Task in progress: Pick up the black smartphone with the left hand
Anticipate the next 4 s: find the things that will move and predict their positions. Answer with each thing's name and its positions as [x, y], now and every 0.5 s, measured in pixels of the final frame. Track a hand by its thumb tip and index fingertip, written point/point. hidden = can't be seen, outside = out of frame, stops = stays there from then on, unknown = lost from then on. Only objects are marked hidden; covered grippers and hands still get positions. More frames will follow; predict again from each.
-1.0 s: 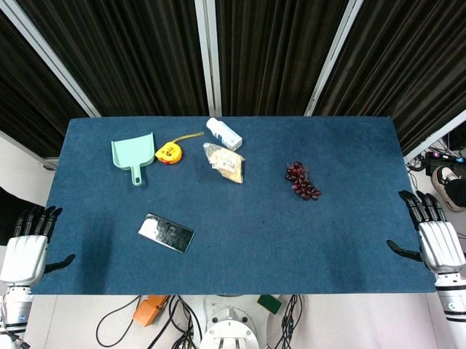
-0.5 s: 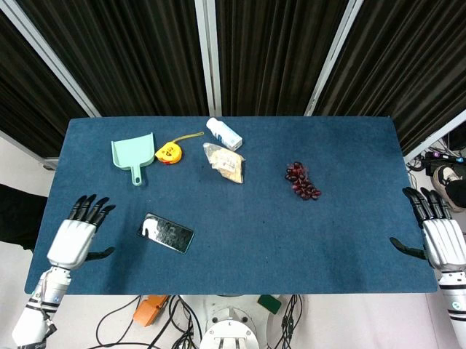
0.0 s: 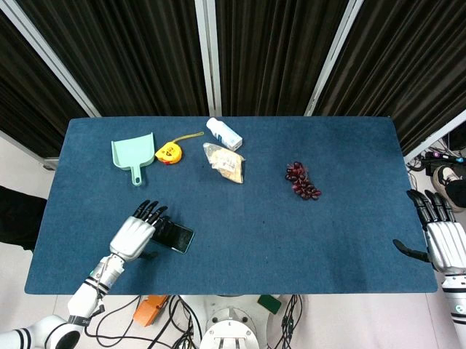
black smartphone with light blue back: [166, 233] [166, 233] [166, 233] [167, 231] [166, 227] [165, 225] [168, 222] [172, 220] [177, 218]
left robot hand: [157, 254]/[167, 207] [161, 251]/[170, 208] [163, 249]/[172, 209] [165, 245]/[173, 207] [165, 239]/[174, 206] [165, 236]/[176, 205] [150, 235]/[156, 203] [124, 236]/[122, 200] [98, 237]/[88, 197]

